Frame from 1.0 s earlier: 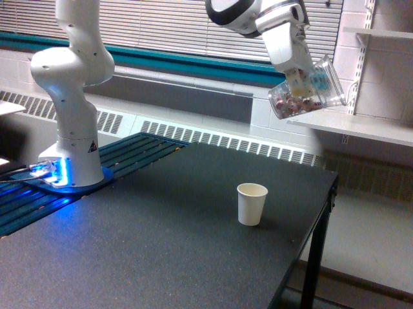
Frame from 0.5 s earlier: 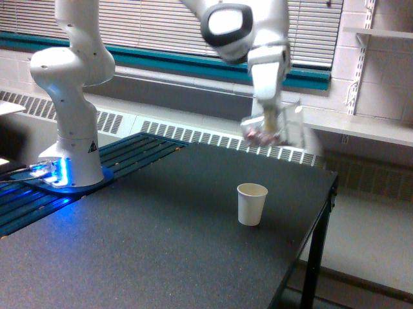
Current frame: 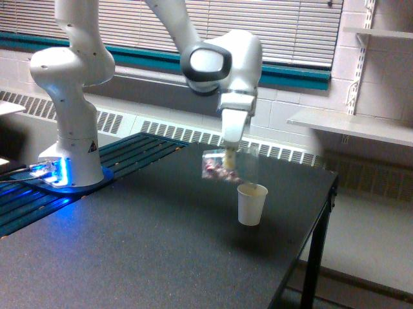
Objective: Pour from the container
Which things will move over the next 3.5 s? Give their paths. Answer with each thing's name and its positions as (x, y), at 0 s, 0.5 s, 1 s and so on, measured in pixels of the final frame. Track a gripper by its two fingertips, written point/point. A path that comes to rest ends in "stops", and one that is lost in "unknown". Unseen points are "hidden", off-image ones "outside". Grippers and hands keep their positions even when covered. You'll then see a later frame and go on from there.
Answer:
clear plastic cup: (231, 165) (234, 161) (241, 154) (232, 158) (226, 162) (224, 167) (230, 167) (233, 165)
red and white beads: (219, 172) (223, 169) (231, 162) (223, 165) (217, 169) (215, 173) (220, 173) (257, 187)
gripper: (233, 167)/(233, 167) (232, 166)/(231, 166) (240, 157)/(239, 157) (230, 160)/(230, 160) (223, 164)/(222, 164) (222, 169)/(221, 169) (227, 169)/(226, 169) (231, 166)/(230, 167)

